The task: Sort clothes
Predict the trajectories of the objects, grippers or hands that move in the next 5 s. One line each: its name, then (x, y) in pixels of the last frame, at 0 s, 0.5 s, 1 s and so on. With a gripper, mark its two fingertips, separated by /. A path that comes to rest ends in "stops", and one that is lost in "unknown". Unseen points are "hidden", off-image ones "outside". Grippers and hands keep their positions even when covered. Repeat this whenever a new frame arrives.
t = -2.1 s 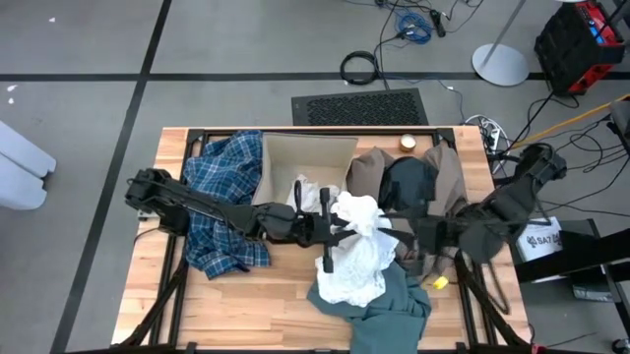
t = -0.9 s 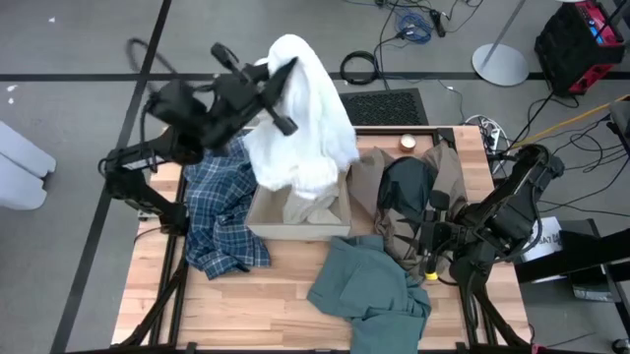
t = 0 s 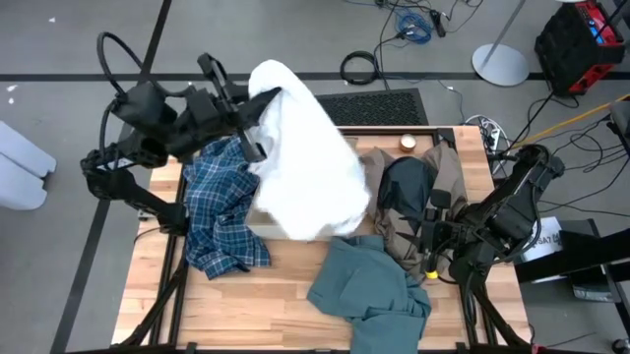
white garment: (306, 157) (287, 149) (293, 173) (299, 190) (300, 192) (297, 188) stops
robot's left gripper: (279, 80)/(280, 82) (304, 91)/(304, 92) (305, 133)/(305, 134) (313, 160)/(313, 161) (310, 177)/(310, 178) (297, 162)/(297, 162) (296, 165)/(299, 170) (303, 156)/(308, 168) (286, 163)/(291, 178) (276, 243)/(276, 260) (297, 272)/(296, 290)
robot's right gripper: (397, 232)/(399, 220) (397, 230)/(399, 219) (397, 231)/(399, 219) (396, 231)/(399, 219) (396, 231)/(398, 219) (396, 230)/(398, 219) (396, 229)/(398, 218) (396, 229)/(398, 218) (396, 232)/(398, 220) (387, 244)/(389, 232) (366, 256)/(367, 245)

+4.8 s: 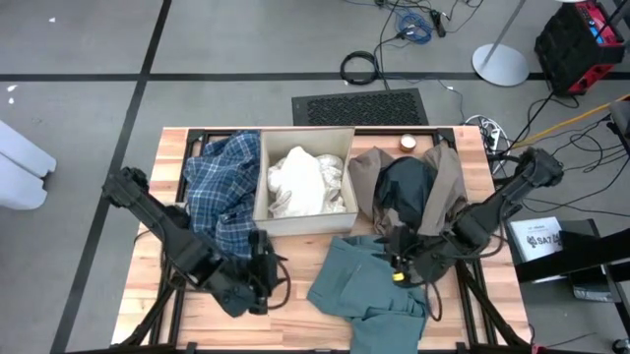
teal trousers: (372, 295) (372, 295) (372, 297) (375, 299) (380, 298) (388, 292) (394, 284) (394, 282) (395, 281) (378, 272) (367, 235)
robot's left gripper: (289, 260)/(289, 278) (302, 277)/(300, 295) (301, 286)/(298, 304) (303, 292)/(301, 310) (307, 283)/(307, 302) (297, 273)/(297, 288) (309, 272)/(308, 289) (322, 265)/(321, 281) (336, 275)/(333, 293) (325, 280)/(325, 281) (250, 186)/(250, 187)
robot's right gripper: (372, 255)/(374, 244) (358, 259)/(359, 249) (354, 261)/(355, 255) (357, 274)/(357, 273) (388, 280)/(388, 280) (414, 272)/(413, 271) (425, 260)/(425, 259) (425, 260)/(425, 259) (424, 259)/(424, 258) (425, 258)/(424, 257) (437, 158)/(437, 157)

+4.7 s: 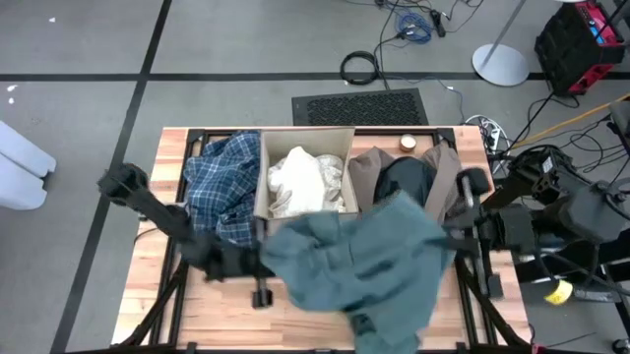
teal trousers: (366, 266) (368, 214) (369, 162) (352, 248) (346, 286) (347, 273) (348, 279) (349, 281) (347, 288) (338, 286) (328, 283)
robot's left gripper: (296, 254)/(296, 255) (231, 153)/(231, 154) (230, 146)/(230, 147) (272, 289)/(272, 290) (276, 283)/(276, 284) (296, 263)/(296, 263) (296, 270)/(296, 271) (295, 272)/(295, 273) (299, 278)/(299, 278) (312, 288)/(313, 288) (319, 290)/(319, 290)
robot's right gripper: (422, 234)/(421, 232) (468, 125)/(469, 124) (532, 132)/(532, 132) (436, 266)/(436, 265) (434, 281)/(433, 281) (397, 273)/(398, 273) (375, 261)/(375, 260) (372, 281)/(374, 270) (387, 301)/(388, 290) (390, 301)/(391, 300) (341, 284)/(341, 283)

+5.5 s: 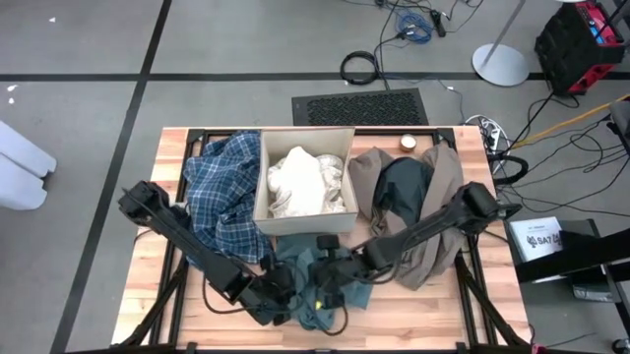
robot's left gripper: (295, 282)/(298, 294) (265, 264)/(270, 281) (270, 264)/(276, 272) (270, 255)/(277, 262) (275, 260)/(282, 267) (287, 264)/(289, 269) (287, 266)/(289, 271) (290, 259)/(294, 272) stops
robot's right gripper: (310, 274)/(310, 274) (305, 274)/(305, 273) (304, 275)/(304, 274) (304, 278)/(304, 277) (304, 277)/(304, 276) (304, 277)/(304, 276) (305, 277)/(305, 276) (305, 277)/(305, 276) (305, 277)/(305, 276) (298, 275)/(298, 274) (295, 274)/(295, 273)

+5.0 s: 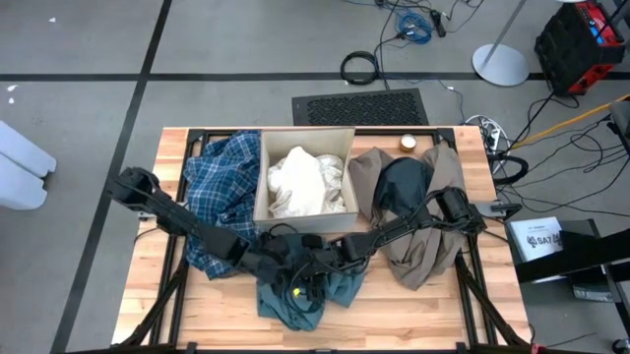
teal trousers: (308, 280) (307, 279) (311, 279) (315, 281) (320, 282) (319, 284) (318, 284) (319, 280) (317, 258) (301, 198) (295, 163)
robot's left gripper: (287, 258)/(294, 276) (276, 249)/(285, 267) (268, 257)/(282, 271) (280, 268)/(292, 283) (289, 273)/(294, 281) (289, 275)/(292, 279) (295, 272)/(298, 276) (306, 270)/(308, 274) (306, 243)/(306, 247) (272, 163)/(271, 166) (274, 141)/(276, 144)
robot's right gripper: (295, 274)/(295, 273) (296, 273)/(296, 272) (297, 273)/(297, 272) (303, 277)/(303, 275) (311, 276)/(311, 270) (338, 254)/(339, 247) (357, 243)/(360, 236) (368, 244)/(371, 237) (379, 244)/(382, 237) stops

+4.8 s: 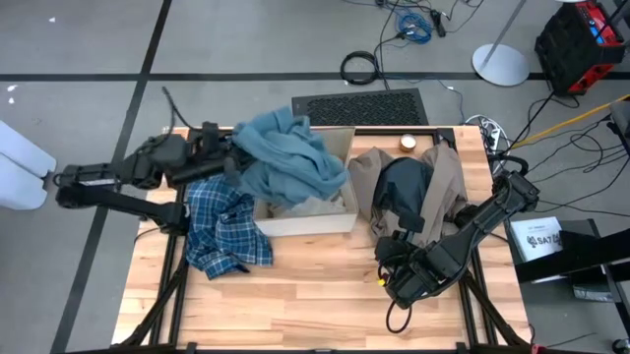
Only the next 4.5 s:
teal trousers: (290, 160) (301, 166) (307, 174) (309, 181) stops
robot's left gripper: (266, 145)/(268, 148) (292, 146)/(295, 149) (312, 162)/(313, 166) (309, 188)/(309, 192) (301, 177)/(306, 192) (302, 149)/(307, 168) (292, 147)/(297, 167) (277, 208)/(281, 231) (251, 252)/(260, 275) (223, 265)/(229, 286)
robot's right gripper: (381, 245)/(383, 238) (381, 245)/(384, 238) (385, 228)/(388, 221) (393, 217)/(396, 210) (399, 214)/(402, 207) (398, 214)/(401, 207) (399, 216)/(402, 209) (399, 216)/(402, 209) (389, 226)/(391, 219) (383, 240)/(385, 233)

